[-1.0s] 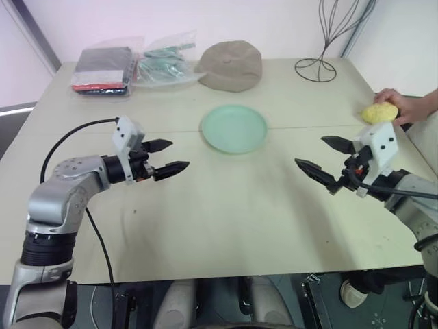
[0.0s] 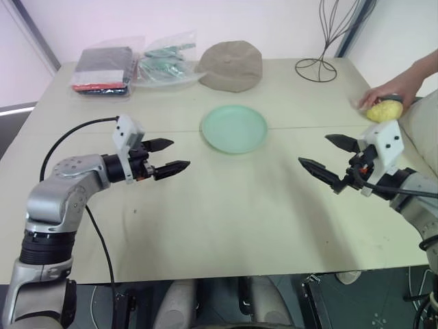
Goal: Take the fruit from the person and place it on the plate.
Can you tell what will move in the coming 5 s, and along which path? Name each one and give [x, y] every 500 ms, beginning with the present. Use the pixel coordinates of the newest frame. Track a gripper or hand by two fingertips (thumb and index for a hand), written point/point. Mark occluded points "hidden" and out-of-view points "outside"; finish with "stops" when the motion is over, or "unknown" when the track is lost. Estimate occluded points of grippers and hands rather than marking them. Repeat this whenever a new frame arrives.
yellow pear: [385, 111] [332, 88] [266, 59] [200, 79] [191, 90] [193, 86] [194, 86] [194, 88] [194, 92] [201, 93] [216, 119]
left gripper: [174, 142]/[190, 162] [174, 142]/[191, 162] [174, 141]/[191, 161] [172, 114]/[191, 119] [185, 108]/[203, 107] [177, 97]/[202, 93] [181, 95]/[206, 93] [180, 95]/[206, 95] [181, 98]/[205, 100] [190, 94]/[210, 103] [207, 117]/[223, 130]
right gripper: [325, 136]/[298, 158] [326, 136]/[298, 156] [327, 135]/[298, 154] [322, 127]/[292, 145] [320, 121]/[289, 141] [320, 122]/[289, 142] [320, 120]/[289, 141] [321, 120]/[290, 141] [321, 120]/[290, 141] [317, 122]/[287, 142] [317, 125]/[286, 145]
person's hand: [402, 113]/[366, 108] [350, 94]/[313, 82] [284, 71]/[247, 44] [216, 97]/[178, 62] [208, 105]/[170, 75] [213, 101]/[172, 64] [214, 99]/[176, 69] [244, 87]/[211, 53] [283, 71]/[255, 36] [378, 100]/[368, 89] outside

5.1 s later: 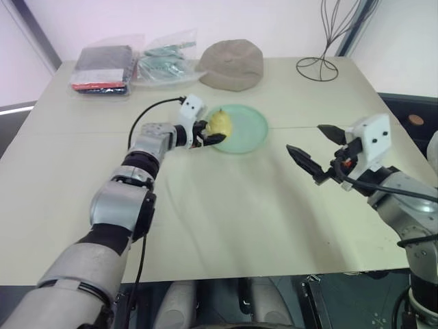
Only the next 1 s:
yellow pear: [220, 125] [224, 132] [224, 133]

